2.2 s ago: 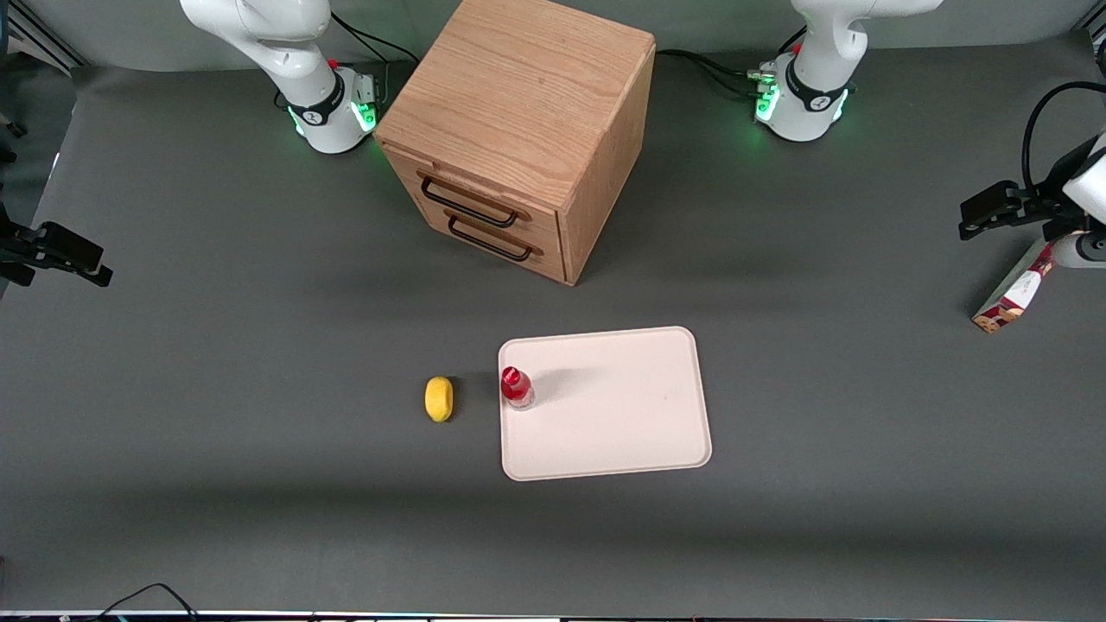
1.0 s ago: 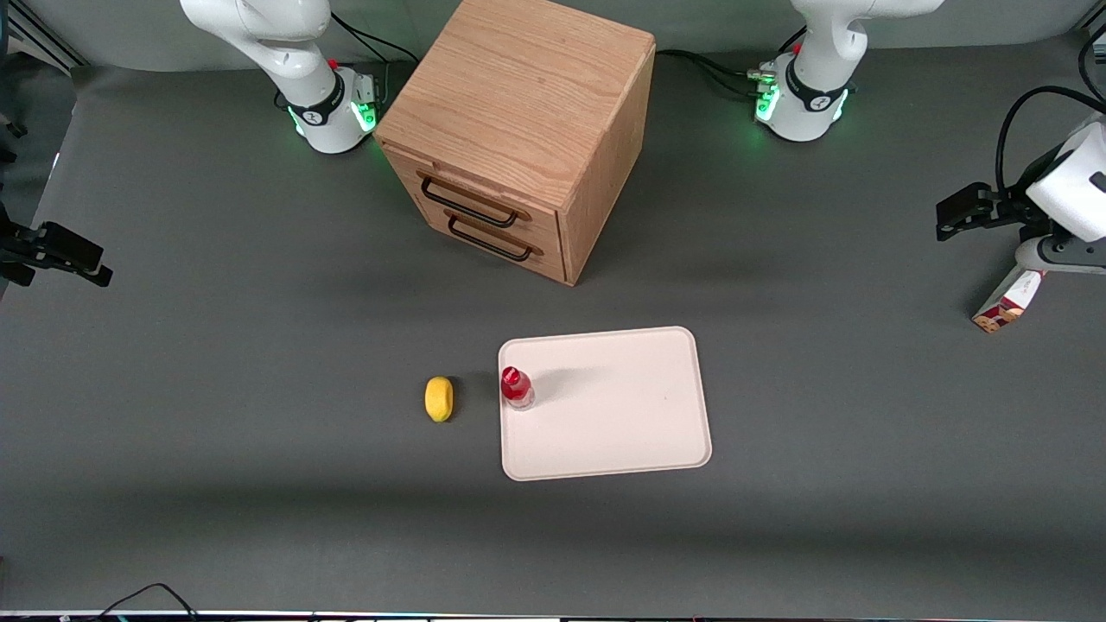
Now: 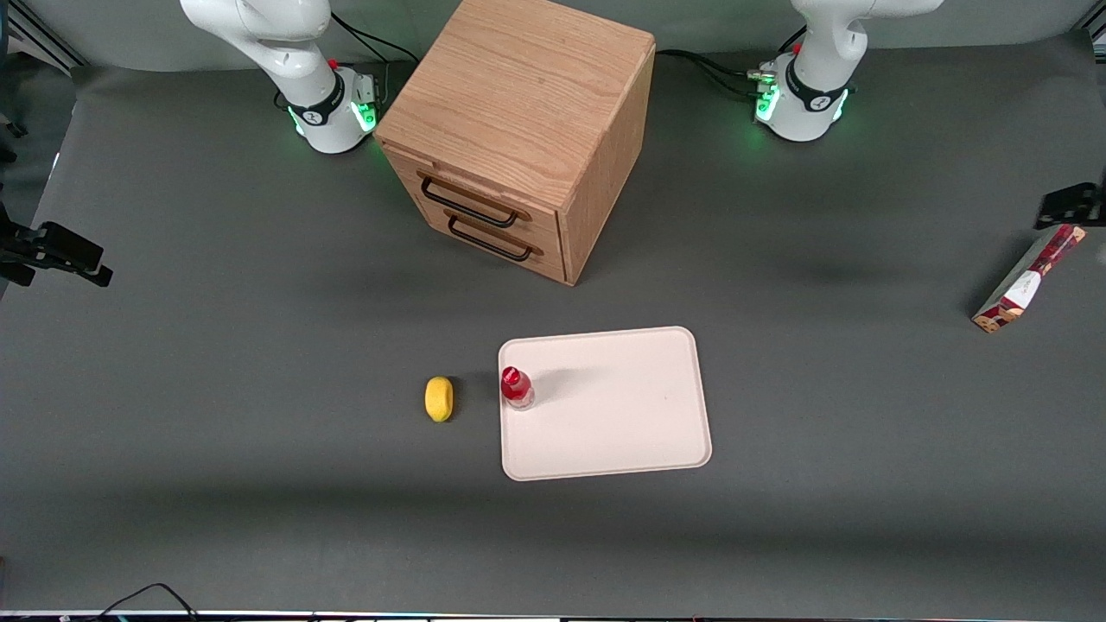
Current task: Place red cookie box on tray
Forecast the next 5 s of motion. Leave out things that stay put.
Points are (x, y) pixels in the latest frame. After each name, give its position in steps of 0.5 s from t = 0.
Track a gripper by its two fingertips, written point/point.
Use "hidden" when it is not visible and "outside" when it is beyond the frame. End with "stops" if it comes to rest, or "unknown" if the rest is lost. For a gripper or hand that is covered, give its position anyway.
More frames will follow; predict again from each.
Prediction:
red cookie box: (1028, 278) (1028, 278) (1028, 278) (1028, 278) (1028, 278) (1028, 278) (1028, 281) (1040, 300) (1085, 314) hidden hidden
gripper: (1039, 222)/outside (1087, 227)/outside (1072, 235)/outside (1027, 246)/(1074, 273) (1019, 242)/(1064, 268) (1010, 246)/(1054, 269) (1013, 260)/(1039, 274) (1042, 287)/(1045, 289) (1084, 310)/(1087, 312) outside outside

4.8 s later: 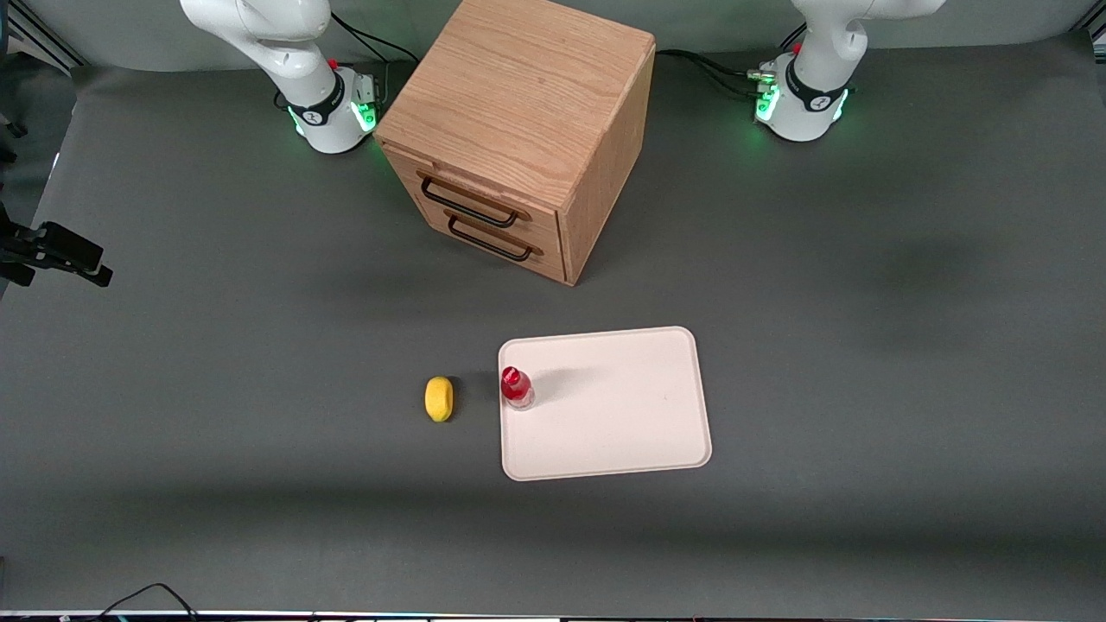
red cookie box: hidden hidden hidden (754, 360) (707, 394) (685, 399) stops
gripper: outside (1034, 290)/(1038, 291) (869, 303)/(874, 303) (742, 355)/(745, 355) (695, 398)/(698, 398) (676, 392)/(679, 392) (665, 394)/(688, 391) (680, 376)/(732, 374) (841, 310)/(905, 316) (881, 279)/(950, 281) (921, 270)/(997, 269)

